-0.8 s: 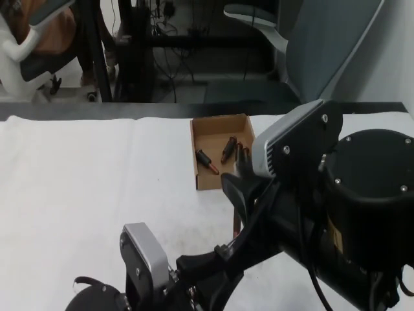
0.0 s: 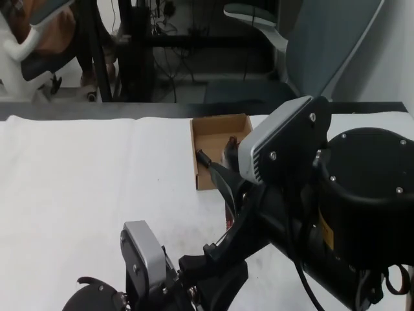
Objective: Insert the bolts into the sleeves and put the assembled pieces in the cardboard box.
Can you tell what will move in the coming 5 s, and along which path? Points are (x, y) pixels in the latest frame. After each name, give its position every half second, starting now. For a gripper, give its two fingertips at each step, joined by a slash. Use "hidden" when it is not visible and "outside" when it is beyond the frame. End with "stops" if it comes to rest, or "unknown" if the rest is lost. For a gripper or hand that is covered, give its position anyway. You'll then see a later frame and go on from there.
red bolt: (230, 213) (231, 222) (231, 232) (232, 242) (228, 204) (225, 165) (221, 127) (219, 139) stops
black sleeve: hidden hidden hidden hidden hidden hidden (221, 127) (221, 138) stops
assembled bolt and sleeve: (228, 150) (228, 150) (228, 150) (228, 150) (228, 150) (228, 150) (228, 150) (227, 162) stops
left gripper: (232, 249)/(244, 259) (232, 247)/(243, 257) (231, 244)/(243, 255) (231, 241)/(243, 253) (231, 197)/(242, 211) (231, 153)/(241, 169) (230, 109)/(241, 127) (229, 88)/(237, 108) (140, 92)/(153, 143) (50, 96)/(68, 178) (22, 151)/(35, 224)
right gripper: (210, 164)/(228, 150) (212, 170)/(228, 156) (213, 176)/(229, 161) (214, 183)/(229, 167) (241, 206)/(266, 189) (268, 228)/(303, 212) (295, 251)/(340, 234) (306, 247)/(353, 225) outside outside outside

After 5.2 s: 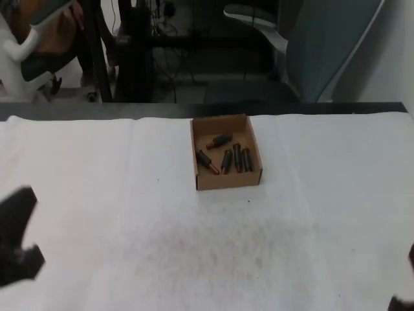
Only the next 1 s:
left gripper: (30, 188)/(39, 248) (60, 228)/(70, 293) (70, 257)/(77, 308)
right gripper: (393, 297)/(413, 246) (388, 304)/(398, 258) (388, 303)/(397, 258)

